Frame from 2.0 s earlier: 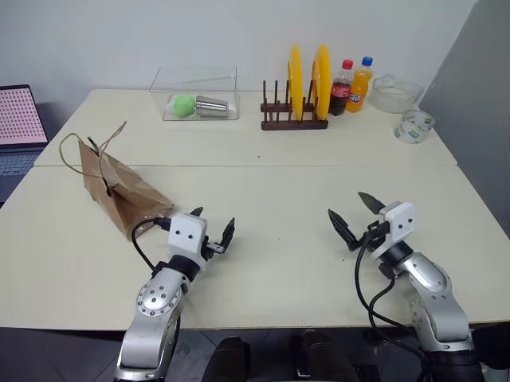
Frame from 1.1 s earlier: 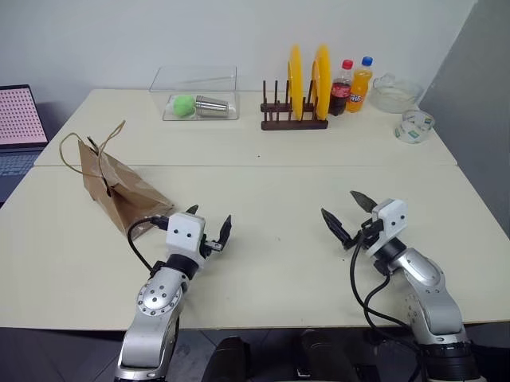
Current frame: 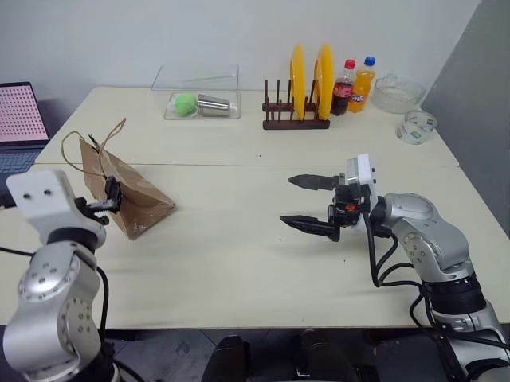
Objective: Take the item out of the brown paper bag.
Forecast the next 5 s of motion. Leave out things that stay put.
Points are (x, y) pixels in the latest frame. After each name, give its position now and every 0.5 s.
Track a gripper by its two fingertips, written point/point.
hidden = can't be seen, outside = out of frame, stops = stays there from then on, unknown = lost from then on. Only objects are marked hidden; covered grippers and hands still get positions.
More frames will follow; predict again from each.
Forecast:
brown paper bag: (123, 189) (123, 189) (123, 189) (125, 186) (141, 173) (201, 152) (256, 158) (259, 175) (252, 173) (240, 165) (236, 169)
left gripper: (58, 180)/(112, 177) (62, 160)/(109, 159) (77, 145)/(112, 144) (96, 128)/(102, 128) (116, 102)/(119, 105) (189, 72)/(192, 75) (262, 91)/(264, 94) (266, 118)/(268, 121) (256, 117)/(258, 120) (248, 106)/(251, 110) (243, 116)/(246, 121)
right gripper: (280, 218)/(288, 180) (284, 228)/(288, 186) (284, 229)/(287, 186) (284, 227)/(287, 185) (285, 222)/(292, 181) (296, 207)/(313, 171) (308, 208)/(332, 176) (316, 222)/(344, 191) (312, 223)/(341, 191) (306, 211)/(336, 179) (304, 202)/(334, 171)

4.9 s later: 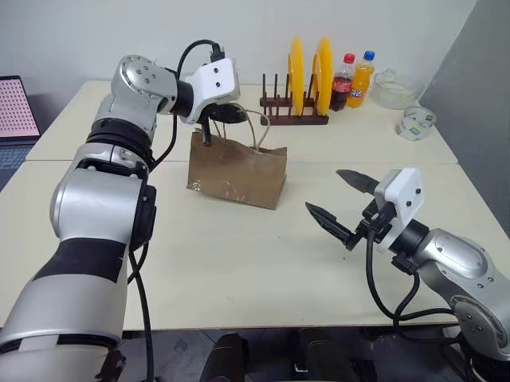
brown paper bag: (236, 169) (234, 172) (234, 172) (232, 173) (231, 173) (226, 190) (219, 211) (214, 228) (214, 230) (214, 232) (214, 234)
left gripper: (245, 114)/(247, 117) (237, 124)/(240, 137) (210, 123)/(217, 152) (177, 158)/(197, 188) (171, 196)/(201, 219) (166, 217)/(189, 245) (159, 234)/(172, 272) (163, 255)/(163, 301) (171, 267)/(171, 296) (180, 279)/(180, 292) (189, 283)/(189, 286)
right gripper: (305, 202)/(335, 171) (300, 204)/(328, 172) (291, 209)/(314, 174) (288, 166)/(300, 146) (261, 155)/(267, 141) (257, 181)/(261, 163) (261, 215)/(263, 191) (270, 260)/(272, 222) (277, 269)/(277, 232) (284, 278)/(283, 241) (287, 286)/(285, 249)

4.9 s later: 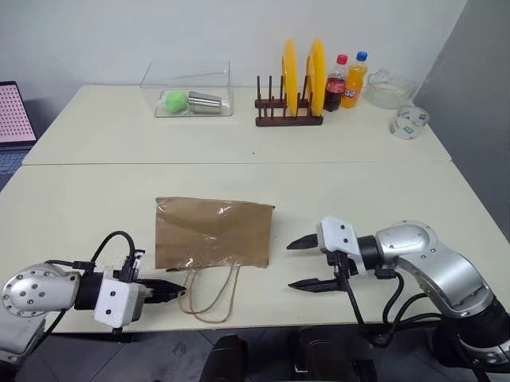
brown paper bag: (213, 236) (217, 228) (221, 221) (226, 215) (227, 212) (226, 206) (222, 194) (232, 203) (233, 208) stops
left gripper: (186, 288)/(186, 291) (200, 261)/(200, 264) (214, 234)/(215, 237) (227, 213)/(229, 216) (226, 207)/(227, 210) (222, 192)/(224, 195) (219, 169)/(221, 171) (236, 200)/(237, 202) (237, 205)/(239, 208) (239, 201)/(240, 205) (234, 159)/(236, 162)
right gripper: (288, 285)/(286, 248) (285, 292)/(279, 254) (282, 300)/(271, 259) (275, 298)/(261, 257) (257, 290)/(252, 270) (243, 284)/(245, 282) (247, 285)/(248, 283) (269, 286)/(265, 258) (255, 290)/(249, 264) (250, 287)/(247, 276) (257, 285)/(255, 281)

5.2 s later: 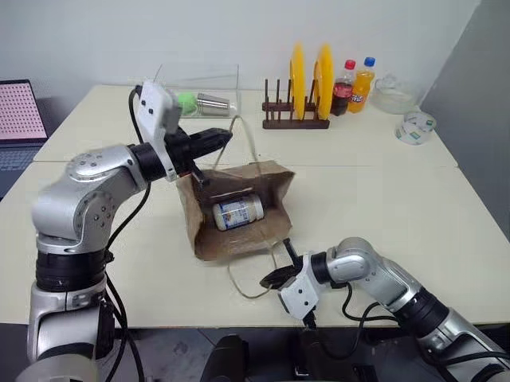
white jar with blue label: (237, 212) (237, 211) (234, 213) (237, 213) (236, 214) (235, 215) (226, 219) (230, 166) (309, 94) (353, 192) (355, 195)
left gripper: (231, 132)/(233, 135) (238, 134)/(240, 137) (243, 148)/(245, 151) (240, 146)/(241, 150) (230, 140)/(231, 143) (224, 137)/(226, 140) (207, 137)/(210, 140) (200, 138)/(202, 141) (206, 141)/(207, 144) (212, 143)/(214, 146) (211, 143)/(214, 147)
right gripper: (261, 285)/(260, 282) (263, 285)/(260, 276) (311, 285)/(304, 256) (229, 241)/(229, 201) (224, 234)/(225, 201) (220, 232)/(218, 203) (218, 237)/(211, 205) (219, 186)/(229, 150) (296, 117)/(311, 84) (343, 204)/(349, 177) (339, 204)/(351, 170)

